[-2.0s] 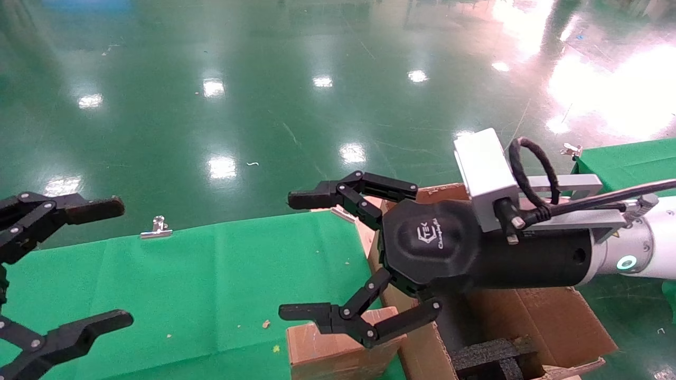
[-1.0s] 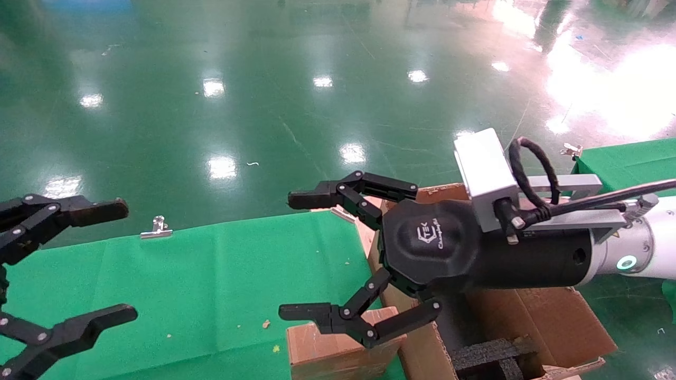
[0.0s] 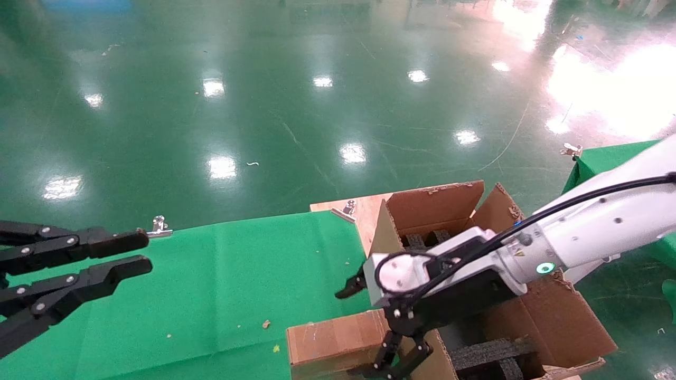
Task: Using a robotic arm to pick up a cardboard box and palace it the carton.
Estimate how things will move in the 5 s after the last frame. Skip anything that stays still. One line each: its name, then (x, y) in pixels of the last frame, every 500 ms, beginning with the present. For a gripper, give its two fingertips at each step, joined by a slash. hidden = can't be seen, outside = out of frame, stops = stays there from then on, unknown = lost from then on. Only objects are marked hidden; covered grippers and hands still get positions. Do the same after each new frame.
small cardboard box: (343, 349) (343, 349) (343, 349) (344, 350) (344, 351) (339, 340) (319, 254) (368, 198) (478, 181) (532, 210) (544, 243)
robot's left gripper: (94, 271)/(90, 245) (94, 260)/(93, 254) (94, 262)/(93, 253) (92, 279)/(87, 238) (81, 303)/(73, 223) (73, 315)/(64, 217) stops
robot's right gripper: (352, 361)/(341, 302) (363, 361)/(347, 308) (364, 365)/(346, 313) (361, 362)/(345, 316) (355, 354)/(345, 326) (347, 341)/(342, 327) (330, 268)/(327, 256) (374, 188)/(372, 177) (511, 181)/(511, 171) (550, 199)/(553, 192) (555, 223)/(560, 219)

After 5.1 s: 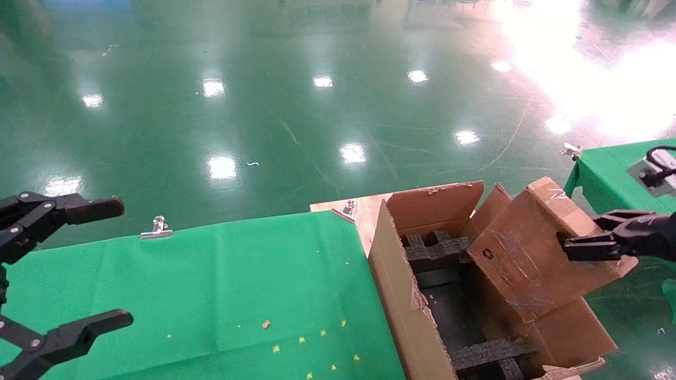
small cardboard box: (545, 249) (534, 263) (526, 270) (520, 275) (510, 283) (505, 290) (500, 295) (499, 296) (497, 295) (491, 302) (487, 313)
robot's right gripper: (554, 229)/(559, 226) (543, 247)/(549, 245) (533, 253)/(539, 251) (523, 261)/(529, 260) (510, 269)/(515, 267) (500, 283)/(505, 282) (496, 291)/(500, 290) (494, 292)/(500, 290) (492, 291)/(504, 287) (489, 285)/(512, 277) (487, 254)/(516, 239)

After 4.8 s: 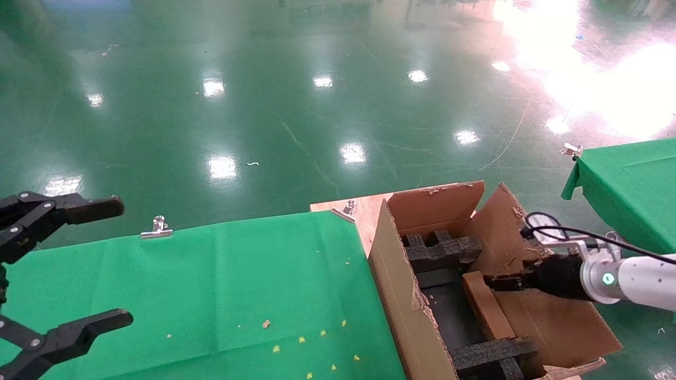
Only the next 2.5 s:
robot's right gripper: (490, 274)/(518, 264) (470, 209)/(498, 183) (413, 170)/(436, 131) (395, 174)/(416, 134) (358, 192)/(376, 149) (316, 218)/(332, 167)

